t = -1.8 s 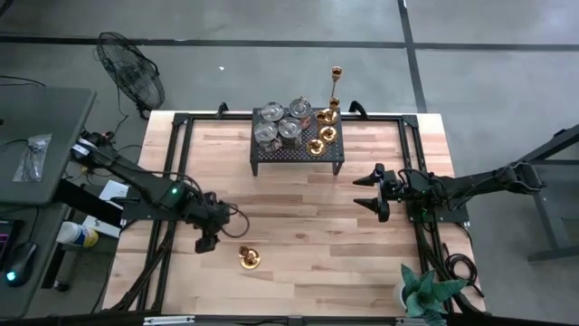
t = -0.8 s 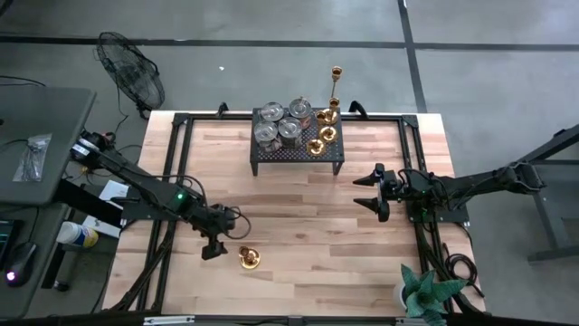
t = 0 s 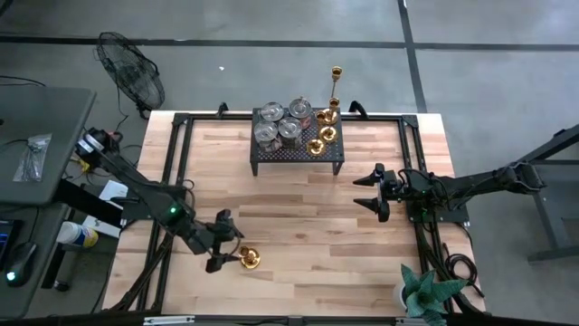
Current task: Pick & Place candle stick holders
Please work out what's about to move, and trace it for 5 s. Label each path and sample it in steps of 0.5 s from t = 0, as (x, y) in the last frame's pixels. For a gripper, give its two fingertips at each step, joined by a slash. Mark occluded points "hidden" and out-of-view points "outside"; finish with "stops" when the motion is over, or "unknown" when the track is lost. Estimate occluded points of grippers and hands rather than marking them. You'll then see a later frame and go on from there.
gold candlestick holder: (249, 257) (249, 257) (249, 257) (250, 257) (250, 256) (261, 243) (275, 227) (291, 218) (310, 203) (319, 195) (318, 193)
robot's left gripper: (243, 238)/(240, 259) (252, 241)/(248, 263) (251, 244)/(249, 259) (251, 248)/(250, 256) (251, 249)/(250, 256) (257, 246)/(256, 253) (272, 224)/(272, 232) (290, 212)/(290, 219) (313, 195)/(314, 202) (324, 187)/(326, 194) (324, 184)/(325, 191)
robot's right gripper: (353, 200)/(352, 184) (353, 200)/(352, 184) (353, 200)/(352, 184) (353, 200)/(352, 184) (353, 200)/(352, 184) (358, 213)/(352, 196) (361, 210)/(353, 195) (363, 203)/(355, 191) (352, 197)/(348, 181) (333, 196)/(334, 177) (319, 197)/(323, 179)

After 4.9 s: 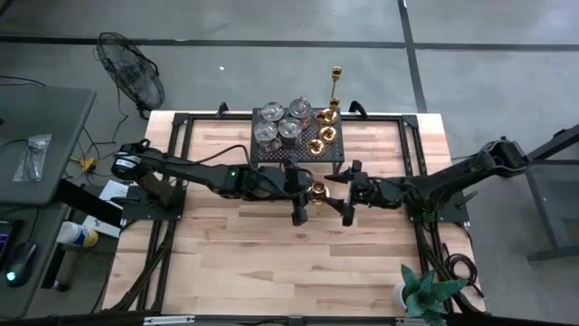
robot's left gripper: (324, 184)/(325, 191) (323, 184)/(325, 191) (323, 184)/(325, 191) (323, 184)/(325, 191) (323, 184)/(325, 191) (323, 184)/(325, 191) (323, 185)/(325, 192) (322, 182)/(326, 195) (322, 180)/(325, 196) (318, 177)/(321, 194) (300, 170)/(303, 188)
robot's right gripper: (321, 198)/(325, 179) (315, 200)/(319, 182) (314, 199)/(318, 181) (315, 196)/(317, 184) (314, 193)/(316, 185) (315, 193)/(315, 191) (314, 194)/(315, 192) (315, 193)/(315, 191) (314, 188)/(315, 186) (315, 188)/(315, 186) (317, 183)/(317, 181)

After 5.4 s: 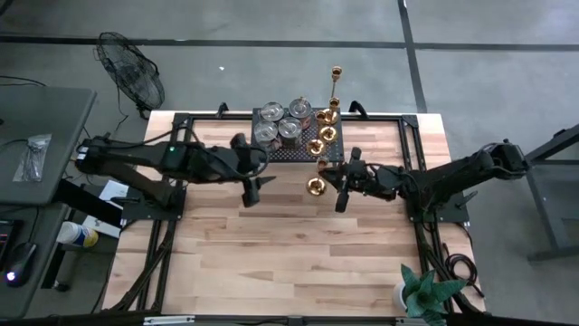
gold candlestick holder: (318, 177) (326, 163) (334, 149) (337, 142) stops
robot's left gripper: (274, 159)/(278, 176) (263, 159)/(268, 176) (256, 153)/(260, 170) (257, 157)/(261, 173) (244, 154)/(248, 168) stops
robot's right gripper: (318, 174)/(319, 172) (331, 152)/(332, 150) (336, 139)/(337, 137) (337, 136)/(339, 135) (339, 137)/(340, 135) (338, 139)/(340, 137) (338, 139)/(339, 138) (338, 136)/(339, 135) (336, 139)/(337, 137) (331, 140)/(332, 139) (330, 136)/(332, 135)

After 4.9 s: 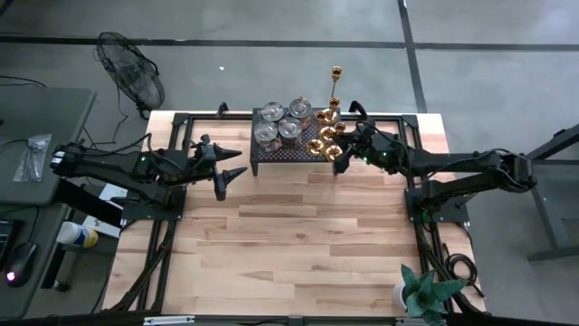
robot's left gripper: (242, 152)/(247, 166) (242, 152)/(247, 166) (242, 152)/(247, 166) (242, 152)/(247, 166) (241, 152)/(247, 166) (235, 160)/(235, 163) (237, 170)/(237, 170) (230, 174)/(230, 174) stops
robot's right gripper: (330, 136)/(332, 135) (330, 137)/(332, 134) (329, 140)/(335, 132) (337, 142)/(344, 134) (344, 153)/(348, 147) (347, 159)/(348, 157) (348, 161)/(349, 160) (343, 162)/(344, 160) stops

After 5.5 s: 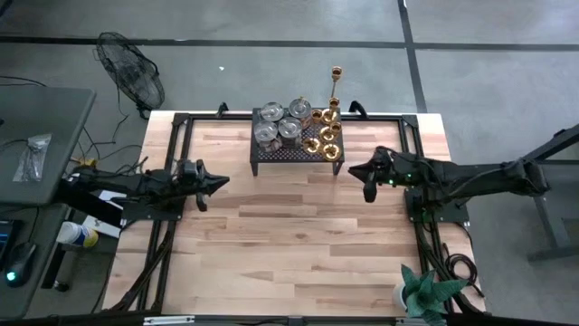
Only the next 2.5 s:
robot's right gripper: (348, 170)/(349, 168) (355, 173)/(355, 172) (359, 181)/(359, 180) stops

